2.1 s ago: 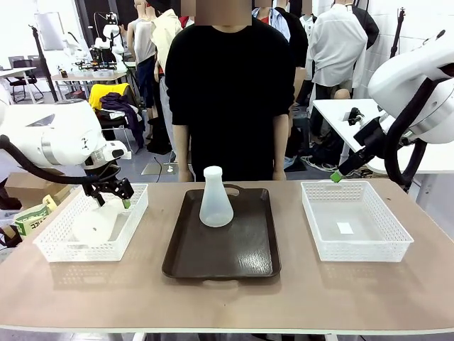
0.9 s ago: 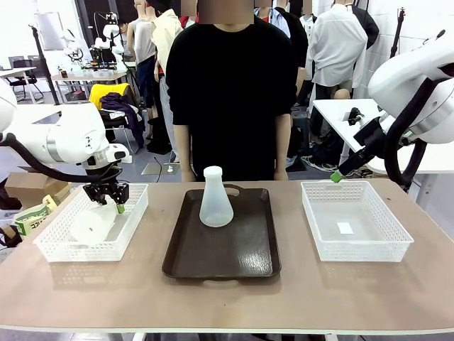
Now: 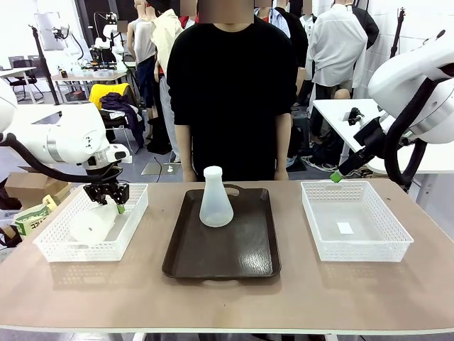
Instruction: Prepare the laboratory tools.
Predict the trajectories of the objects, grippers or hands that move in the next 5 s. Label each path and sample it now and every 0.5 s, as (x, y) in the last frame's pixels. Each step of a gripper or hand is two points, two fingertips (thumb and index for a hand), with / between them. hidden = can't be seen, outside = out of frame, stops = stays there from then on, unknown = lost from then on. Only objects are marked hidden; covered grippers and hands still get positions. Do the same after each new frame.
large translucent conical flask: (94, 223) (94, 223) (90, 213) (79, 196) (72, 182) (71, 177) (72, 177) (87, 172) (141, 159) (180, 170) (185, 177)
hand on the left: (196, 185)/(192, 193) (196, 185)/(192, 193) (196, 185)/(192, 193) (192, 186)/(187, 194) (186, 186)/(181, 195) (184, 186)/(179, 195) (187, 185)/(182, 194) (192, 183)/(187, 192) (195, 183)/(190, 192) (196, 183)/(192, 192) outside
hand on the right: (276, 185)/(281, 193) (276, 185)/(281, 193) (274, 183)/(279, 192) (261, 164)/(264, 170) (248, 159)/(253, 167) (241, 173)/(245, 188) (242, 176)/(244, 195) (245, 173)/(246, 192) stops
robot's left gripper: (121, 212)/(107, 211) (121, 212)/(107, 211) (120, 205)/(106, 203) (107, 177)/(92, 176) (99, 159)/(85, 158) (95, 150)/(84, 149) (99, 152)/(89, 151) (113, 149)/(103, 147) (161, 120)/(160, 115) (202, 148)/(204, 139) (200, 147)/(202, 138)

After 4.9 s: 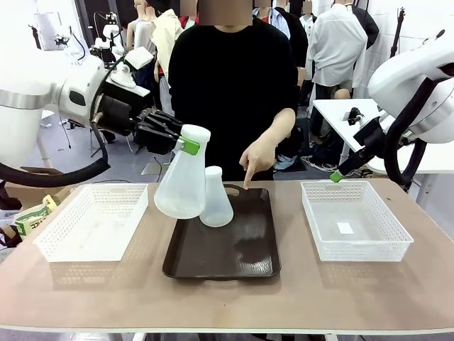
large translucent conical flask: (184, 175) (190, 181) (212, 199) (225, 213) (227, 221) (224, 222) (224, 233) (220, 236) stops
hand on the left: outside outside outside outside (194, 184)/(189, 193) (201, 185)/(196, 194) (203, 185)/(199, 194) (203, 185)/(199, 193) (202, 184)/(198, 192) (204, 178)/(200, 187) outside
hand on the right: (245, 170)/(245, 189) (248, 170)/(248, 188) (260, 168)/(265, 186) (272, 175)/(279, 188) (283, 182)/(288, 191) (286, 184)/(291, 192) (285, 182)/(289, 190) (283, 179)/(287, 187) (281, 178)/(285, 184) (280, 169)/(283, 174) (278, 138)/(284, 141)
robot's left gripper: (201, 149)/(203, 141) (204, 154)/(206, 145) (229, 179)/(230, 164) (239, 201)/(240, 186) (236, 203)/(235, 191) (233, 204)/(232, 193) (230, 208)/(230, 192) (224, 216)/(224, 195) (218, 225)/(220, 204) (213, 225)/(215, 205) (215, 225)/(216, 205)

